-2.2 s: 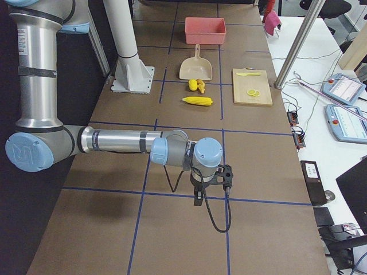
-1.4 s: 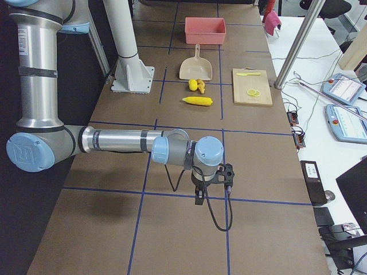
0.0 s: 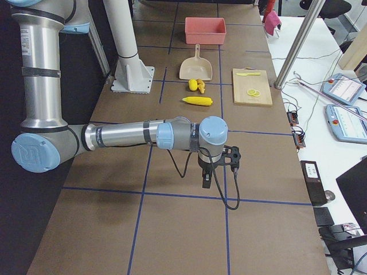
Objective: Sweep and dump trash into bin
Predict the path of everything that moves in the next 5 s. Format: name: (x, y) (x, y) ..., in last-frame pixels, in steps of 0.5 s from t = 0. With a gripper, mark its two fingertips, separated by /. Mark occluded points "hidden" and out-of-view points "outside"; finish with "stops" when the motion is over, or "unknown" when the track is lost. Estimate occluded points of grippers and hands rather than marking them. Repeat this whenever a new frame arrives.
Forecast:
robot's left gripper: outside/(211, 2) outside/(215, 4) (218, 13)/(209, 18) (211, 22)/(200, 24) (205, 34)/(193, 34) (205, 42)/(193, 41) (208, 48)/(196, 48) (204, 52)/(193, 51) (203, 53)/(192, 52) (203, 53)/(192, 52) (199, 54)/(195, 54)
robot's right gripper: (207, 164)/(206, 184) (207, 162)/(206, 182) (211, 156)/(209, 176) (214, 152)/(212, 171) (213, 150)/(212, 169) (213, 147)/(212, 166) (213, 142)/(212, 161) (210, 134)/(208, 151) (207, 129)/(205, 144) stops

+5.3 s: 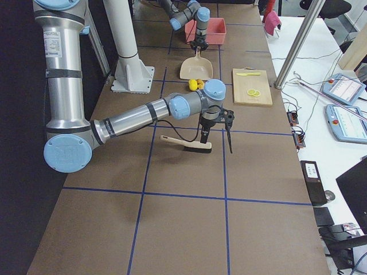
beige hand brush with black bristles: (189, 145) (189, 145) (189, 145) (189, 145) (189, 145) (189, 145) (189, 147) (189, 142) (189, 135) (189, 128) (188, 117)
robot's right gripper: (206, 127)/(203, 142) (203, 129)/(200, 145) (195, 129)/(192, 144) (183, 131)/(179, 144) (177, 133)/(173, 145) (176, 137)/(172, 149) (174, 141)/(172, 147) (174, 138)/(172, 141) (174, 132)/(173, 135) (174, 125)/(173, 128) (173, 111)/(173, 114)

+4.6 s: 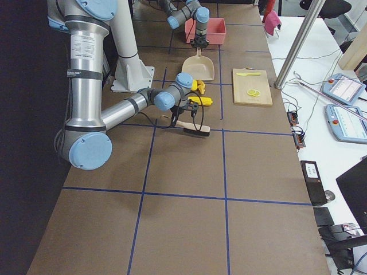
beige hand brush with black bristles: (189, 126) (188, 114) (187, 104) (187, 97) (186, 90) (187, 84) (188, 78) (190, 75) (193, 73) (197, 72) (202, 73)
yellow corn cob: (198, 101) (198, 101) (198, 99) (197, 93) (196, 87) (195, 81) (195, 75) (195, 73) (194, 74) (194, 76) (197, 73)
yellow lemon-like toy: (193, 85) (193, 85) (192, 84) (192, 81) (191, 78) (190, 74) (188, 70) stops
orange-yellow ginger root: (201, 86) (201, 86) (200, 84) (199, 80) (198, 75) (197, 71) (197, 68) (196, 66) (195, 66) (195, 67) (198, 65)
robot's right gripper: (173, 122)/(173, 125) (174, 108)/(173, 110) (174, 103)/(174, 106) (176, 97)/(175, 100) (174, 89)/(174, 91) (174, 83)/(174, 86) (175, 78)/(176, 81) (176, 74)/(177, 77) (180, 74)/(180, 76) (183, 71)/(183, 73) (187, 72)/(187, 75)

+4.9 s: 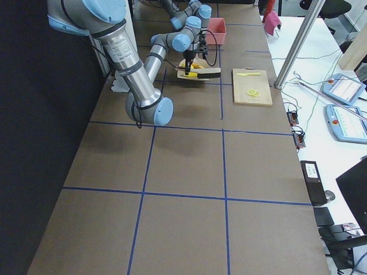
beige hand brush with black bristles: (201, 73) (206, 76) (207, 85) (206, 92) (205, 97) (205, 98) (205, 98) (205, 99) (204, 99) (204, 100) (202, 106)
beige dustpan: (195, 67) (203, 57) (206, 42) (208, 26) (209, 9) (208, 3) (207, 2) (206, 3) stops
yellow corn cob: (196, 74) (205, 63) (208, 47) (210, 30) (211, 12) (211, 6) (210, 5) (211, 10) (211, 20) (211, 29) (211, 32)
yellow lemon-like toy: (190, 68) hidden hidden hidden (200, 8) (200, 5) (200, 4) (199, 10) (196, 19) (193, 29) (192, 32)
orange-yellow ginger root: (197, 66) (205, 58) hidden hidden (206, 6) (205, 3) (205, 1) (204, 6) (201, 17) (198, 27) (197, 30)
robot's left gripper: (197, 56)/(193, 55) (202, 49)/(198, 48) (205, 34)/(200, 34) (202, 18)/(198, 18) (200, 3)/(197, 3) outside outside outside outside stops
robot's right gripper: (187, 72)/(187, 74) (192, 76)/(192, 79) (191, 86)/(191, 88) (190, 93)/(189, 96) (189, 97)/(188, 100) (188, 97)/(188, 100) (188, 98)/(188, 101) (188, 98)/(188, 101) (188, 98)/(188, 101) (188, 99)/(188, 102) (185, 103)/(185, 106)

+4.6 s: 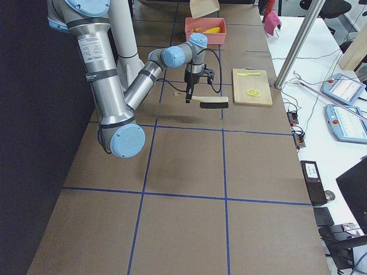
beige hand brush with black bristles: (204, 100) (201, 108) (197, 119) (191, 135) (187, 146) (185, 153) stops
beige dustpan: (204, 4) (207, 6) (209, 9) (209, 13) (207, 19) (204, 26) (202, 36) (199, 47) (197, 55) (197, 60) (196, 63)
robot's left gripper: outside outside outside outside (203, 6)/(199, 7) (202, 13)/(197, 13) (202, 22)/(198, 22) (202, 33)/(198, 33) (201, 43)/(197, 42) (201, 46)/(197, 46) (199, 50)/(195, 49)
robot's right gripper: (188, 100)/(187, 103) (185, 105)/(184, 108) (181, 117)/(181, 120) (175, 132)/(174, 136) (169, 146)/(168, 149) (168, 149)/(167, 153) (172, 146)/(169, 155) (186, 141)/(182, 155) (198, 135)/(193, 149) stops

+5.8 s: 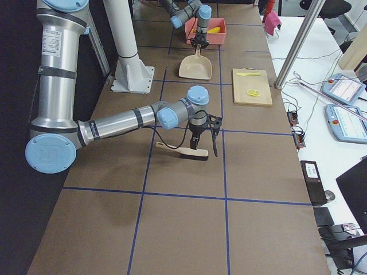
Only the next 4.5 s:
robot's left gripper: (199, 52)/(195, 51) (202, 50)/(192, 49) (205, 44)/(194, 45) (214, 27)/(205, 32) outside/(215, 6) outside outside outside stops
robot's right gripper: (200, 134)/(195, 148) (200, 134)/(195, 148) (200, 134)/(195, 148) (201, 133)/(197, 147) (204, 129)/(200, 143) (205, 141)/(204, 158) (195, 168)/(196, 187) (191, 175)/(192, 195) stops

